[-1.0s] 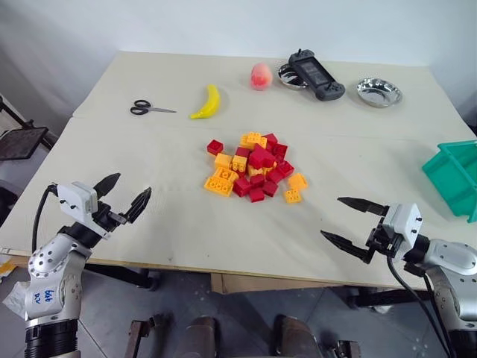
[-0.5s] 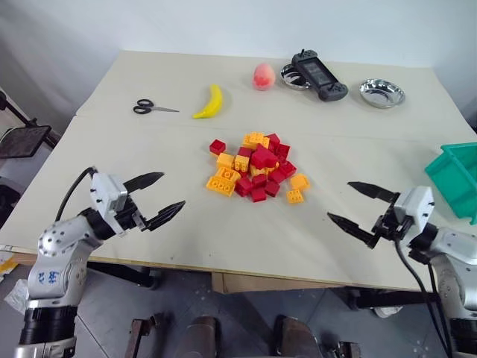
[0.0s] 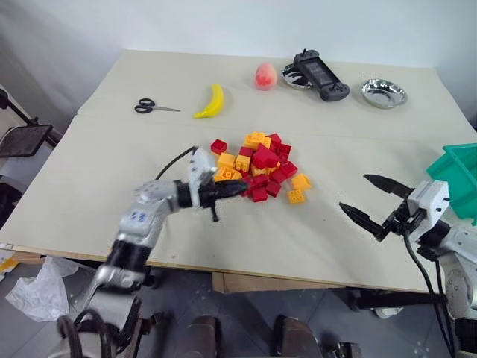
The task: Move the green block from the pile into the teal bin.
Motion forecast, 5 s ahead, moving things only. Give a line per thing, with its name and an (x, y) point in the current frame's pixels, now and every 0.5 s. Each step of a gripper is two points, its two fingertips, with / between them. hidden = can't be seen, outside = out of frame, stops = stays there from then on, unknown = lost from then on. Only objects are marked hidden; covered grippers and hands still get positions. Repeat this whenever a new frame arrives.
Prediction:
pink peach: (265, 76) (262, 74) (262, 75) (254, 75) (259, 75) (262, 76) (258, 75) (263, 75) (259, 76) (256, 76) (259, 74)
long yellow block: (257, 141) (255, 128) (244, 127) (237, 128) (241, 128) stops
left gripper: (247, 184)/(247, 187) (257, 139)/(256, 142) (245, 145)/(245, 149) (235, 174)/(237, 178) (168, 161)/(180, 172) (175, 150)/(196, 168) (229, 127)/(249, 146) (238, 135)/(254, 152) (240, 137)/(255, 153) (231, 136)/(246, 150) (230, 135)/(248, 149)
right gripper: (363, 175)/(339, 203) (361, 181)/(333, 208) (358, 181)/(329, 207) (350, 180)/(322, 207) (342, 177)/(314, 204) (345, 177)/(317, 204) (349, 178)/(319, 204) (361, 179)/(327, 205) (368, 177)/(331, 202) (371, 176)/(332, 200) (367, 170)/(328, 195)

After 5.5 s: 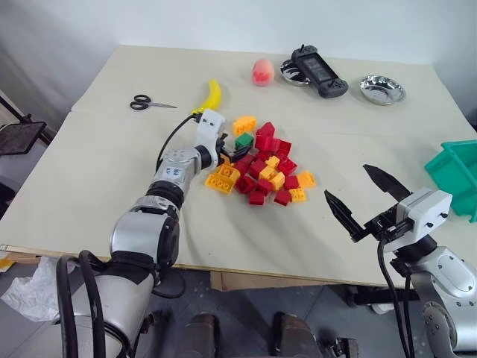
green block: (244, 141) (243, 141) (266, 149) (325, 168) (347, 203) (338, 200) (341, 201) (340, 201) hidden hidden hidden
pink peach: (263, 72) (260, 73) (261, 76) (271, 84) (244, 101) (186, 124) (119, 133) (54, 140) hidden hidden hidden
long yellow block: (244, 125) (243, 125) (245, 125) (251, 125) (244, 125) (235, 126) stops
left gripper: (228, 134)/(250, 148) (232, 138)/(247, 147) (258, 145)/(266, 154) (318, 157)/(317, 173) (340, 176)/(339, 207) (258, 165)/(257, 200) (216, 196)/(214, 234) (216, 200)/(217, 238) (231, 187)/(239, 221) (245, 173)/(260, 205) (244, 171)/(261, 200)
right gripper: (363, 165)/(325, 190) (368, 168)/(329, 193) (385, 174)/(344, 197) (419, 192)/(373, 215) (440, 216)/(389, 235) (397, 195)/(365, 225) (350, 186)/(339, 214) (329, 192)/(326, 206) (386, 173)/(383, 185) (442, 155)/(439, 165) (462, 145)/(461, 157)

